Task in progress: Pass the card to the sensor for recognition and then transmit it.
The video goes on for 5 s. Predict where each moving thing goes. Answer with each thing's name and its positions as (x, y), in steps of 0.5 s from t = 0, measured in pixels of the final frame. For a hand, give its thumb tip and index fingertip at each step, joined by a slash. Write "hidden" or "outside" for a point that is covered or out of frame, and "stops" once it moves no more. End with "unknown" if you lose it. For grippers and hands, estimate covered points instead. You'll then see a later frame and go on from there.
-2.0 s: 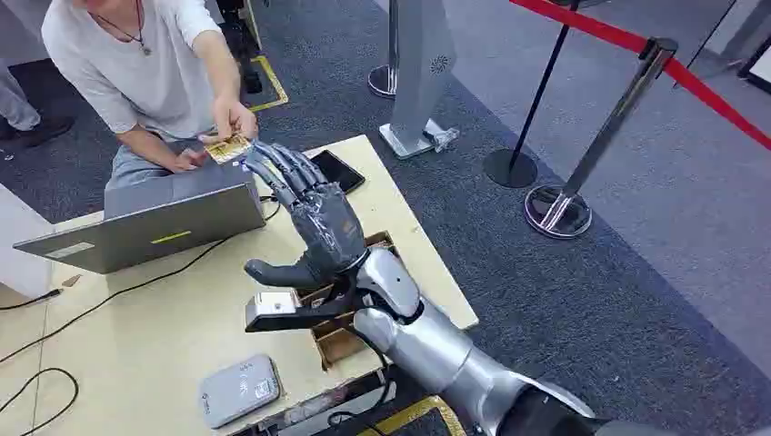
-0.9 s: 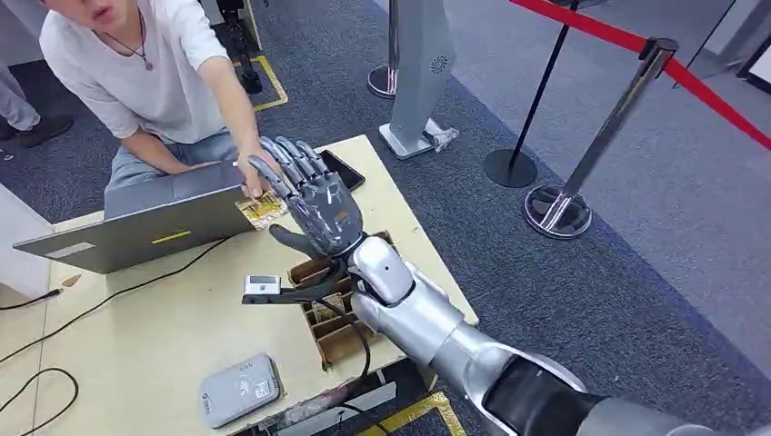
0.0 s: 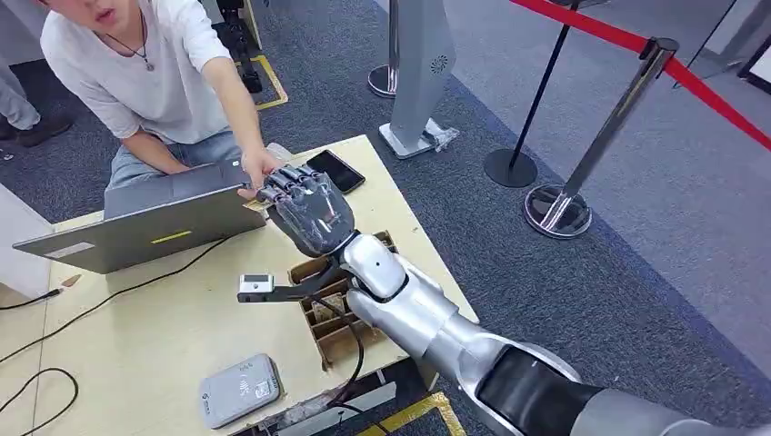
yellow printed card: (266, 206) (271, 208) (246, 226) (235, 266) (233, 319) (235, 357) (241, 363) (237, 370) (237, 373) stops
robot hand: (272, 212)/(259, 195) (270, 211)/(259, 199) (248, 225)/(238, 211) (238, 263)/(228, 249) (236, 319)/(224, 305) (237, 358)/(222, 345) (241, 365)/(227, 352) (239, 373)/(221, 359) (239, 376)/(220, 362) stops
human hand on the left: (196, 166)/(206, 171) (196, 166)/(207, 170) (202, 162)/(218, 163) (207, 160)/(226, 159) (211, 158)/(232, 158) stops
human hand on the right: (259, 193)/(240, 193) (263, 195)/(257, 208) (177, 63)/(177, 60) (145, 12)/(146, 1) stops

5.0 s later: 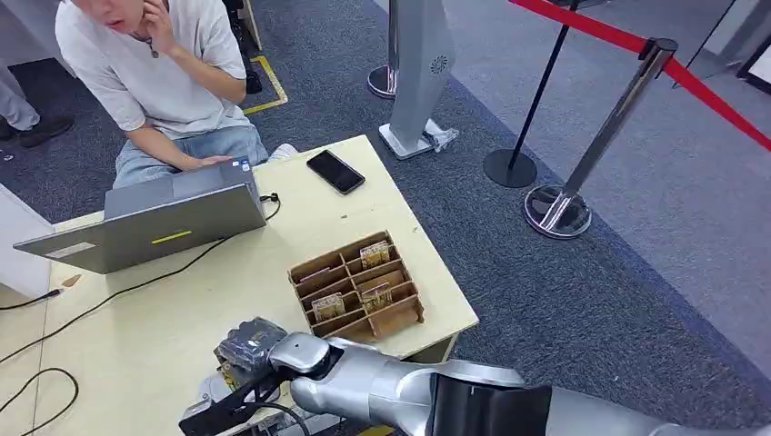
yellow printed card: (239, 377) (224, 376) (198, 314) (216, 216) (242, 170) (220, 145) hidden hidden hidden hidden hidden
robot hand: (240, 379)/(220, 365) (225, 377)/(205, 364) (195, 318)/(183, 303) (222, 213)/(213, 198) (243, 172)/(235, 159) (217, 149)/(205, 134) (206, 170)/(177, 114) (180, 194)/(172, 104) (219, 213)/(219, 125) (257, 273)/(252, 179) (284, 314)/(269, 237)
human hand on the left: (212, 158)/(234, 158) (212, 158)/(234, 158) (212, 158)/(234, 158) (212, 158)/(234, 158) (212, 159)/(234, 159) (207, 164)/(220, 166) (206, 163)/(220, 166) (213, 157)/(221, 162) (231, 152)/(223, 160) stops
human hand on the right: (146, 17)/(145, 4) (145, 17)/(143, 4) (145, 14)/(142, 2) (213, 46)/(193, 61) (236, 111)/(249, 140) (223, 135)/(205, 157) (219, 130)/(214, 147) (231, 134)/(226, 151) (236, 143)/(234, 154) stops

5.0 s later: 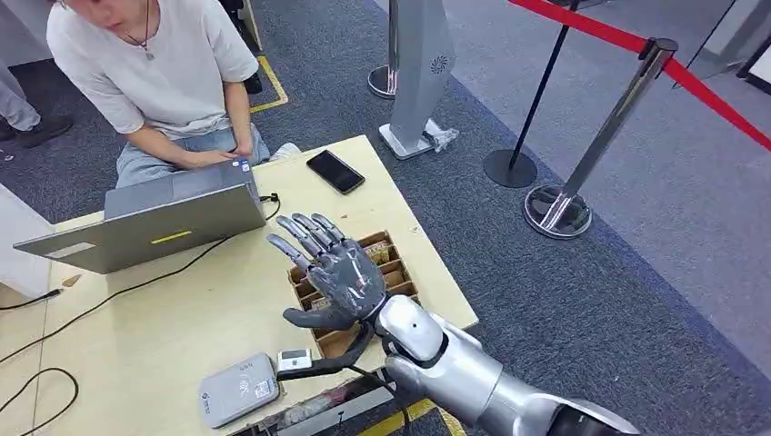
robot hand: (284, 314)/(269, 237) (306, 316)/(269, 257) (307, 312)/(271, 252) (306, 300)/(284, 264) (314, 294)/(293, 260) (320, 285)/(298, 248) (314, 283)/(297, 255) (308, 280)/(296, 261) (309, 279)/(294, 257) (312, 279)/(291, 251) (311, 276)/(290, 247)
human hand on the left: (236, 154)/(229, 160) (229, 157)/(233, 160) (236, 154)/(229, 160) (223, 157)/(239, 157) (219, 158)/(240, 158) stops
human hand on the right: (239, 148)/(234, 155) (240, 148)/(245, 158) (237, 149)/(243, 158) (217, 147)/(201, 149) (145, 46)/(133, 37) (146, 12)/(137, 0) (173, 68)/(170, 67) (199, 124)/(203, 135) (213, 142)/(210, 150) (224, 150)/(210, 152) (226, 152)/(211, 151)

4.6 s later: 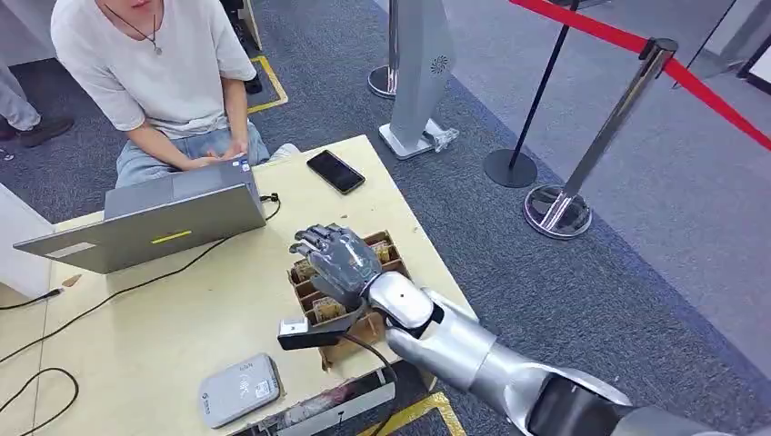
yellow printed card: (308, 267) (308, 267) (308, 267) (308, 267) (308, 267) (308, 267) (308, 267) (308, 267) (307, 267) (304, 263) (301, 252)
robot hand: (312, 279)/(290, 249) (311, 275)/(290, 246) (310, 272)/(290, 244) (310, 271)/(289, 242) (339, 264)/(323, 243) (334, 255)/(318, 235) (323, 256)/(301, 231) (319, 263)/(297, 244) (312, 264)/(295, 248) (303, 258)/(296, 251) (301, 247)/(295, 239)
human hand on the right: (227, 152)/(210, 153) (226, 152)/(211, 150) (225, 151)/(213, 147) (225, 151)/(216, 145) (224, 149)/(216, 142) (224, 149)/(216, 142) (225, 148)/(216, 141) (225, 148)/(217, 140) (226, 147)/(218, 139) (226, 142)/(221, 137) (226, 121)/(227, 129)

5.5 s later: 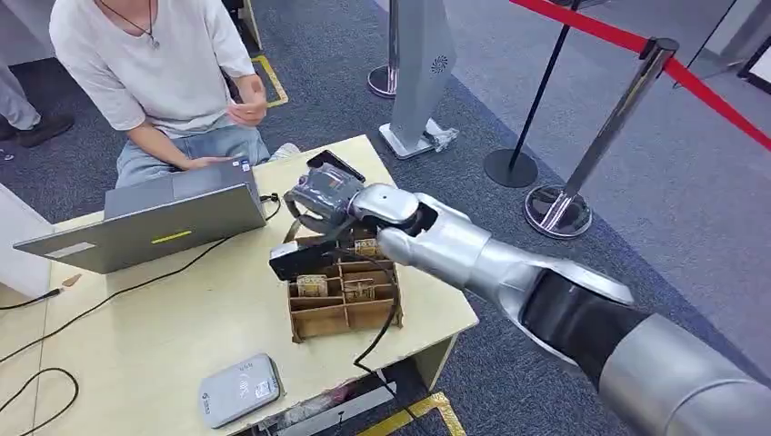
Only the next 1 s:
yellow printed card: (296, 230) (275, 157) (249, 142)
robot hand: (300, 220)/(295, 216) (283, 148)/(278, 142) (259, 142)/(252, 131)
human hand on the left: (217, 158)/(239, 158) (217, 159)/(239, 158) (205, 163)/(218, 165)
human hand on the right: (231, 106)/(230, 116) (275, 163)/(287, 185) (236, 149)/(205, 159)

